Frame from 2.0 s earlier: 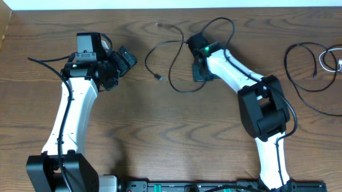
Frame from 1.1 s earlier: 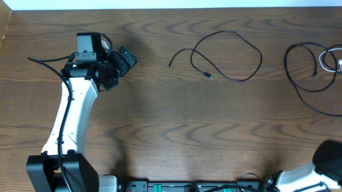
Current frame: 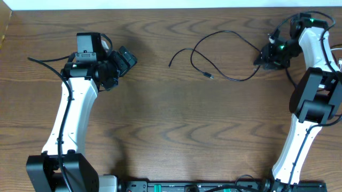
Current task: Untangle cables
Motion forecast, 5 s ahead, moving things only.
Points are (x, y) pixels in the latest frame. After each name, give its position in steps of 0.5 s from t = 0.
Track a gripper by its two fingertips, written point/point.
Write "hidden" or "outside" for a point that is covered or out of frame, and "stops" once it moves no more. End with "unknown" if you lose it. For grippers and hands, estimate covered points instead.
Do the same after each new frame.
black USB cable: (218, 57) (214, 56) (204, 55) (209, 55) (224, 55) (289, 55) (332, 70) (310, 77) (297, 80) stops
robot's right gripper: (255, 63)/(263, 67) (251, 64)/(259, 68) (237, 61)/(242, 64) (230, 66)/(230, 66) (253, 67)/(253, 67) outside outside (306, 40)/(330, 55) (252, 40)/(278, 41) (226, 55)/(253, 47) (225, 56)/(253, 48)

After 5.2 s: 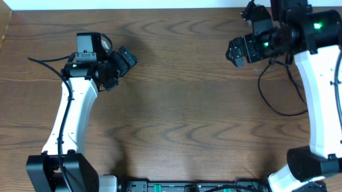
robot's left gripper: (118, 76)/(136, 59) (118, 76)/(136, 59) (118, 76)/(136, 59) (118, 76)/(135, 59) (118, 76)/(135, 59) (118, 76)/(135, 59) (116, 76)/(134, 59) (106, 69)/(131, 62) (108, 93)/(135, 97) (108, 108)/(135, 111) (104, 107)/(131, 110)
robot's right gripper: (227, 55)/(255, 46) (236, 30)/(269, 18) (246, 43)/(279, 31) (259, 91)/(294, 83) (251, 108)/(283, 101) (248, 111)/(279, 103) stops

